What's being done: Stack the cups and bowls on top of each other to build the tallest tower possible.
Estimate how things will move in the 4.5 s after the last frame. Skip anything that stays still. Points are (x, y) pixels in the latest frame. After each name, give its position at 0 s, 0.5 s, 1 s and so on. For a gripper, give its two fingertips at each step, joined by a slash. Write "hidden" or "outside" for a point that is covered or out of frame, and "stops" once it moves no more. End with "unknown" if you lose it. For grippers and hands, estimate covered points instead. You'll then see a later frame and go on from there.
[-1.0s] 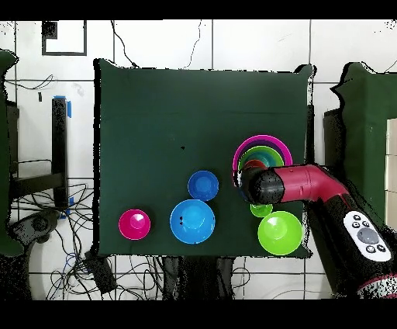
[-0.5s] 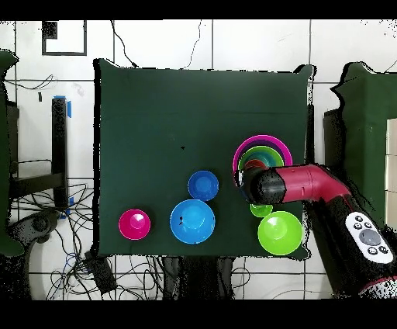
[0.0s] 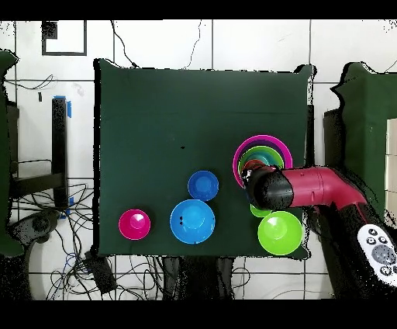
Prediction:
robot gripper: (248, 181)/(259, 176) (247, 191)/(260, 189) (228, 200)/(241, 198) (209, 204)/(222, 202) (205, 209)/(218, 207) (207, 216)/(220, 215) (207, 221)/(220, 220) (199, 223)/(212, 223) (193, 222)/(206, 222) (190, 220)/(203, 220)

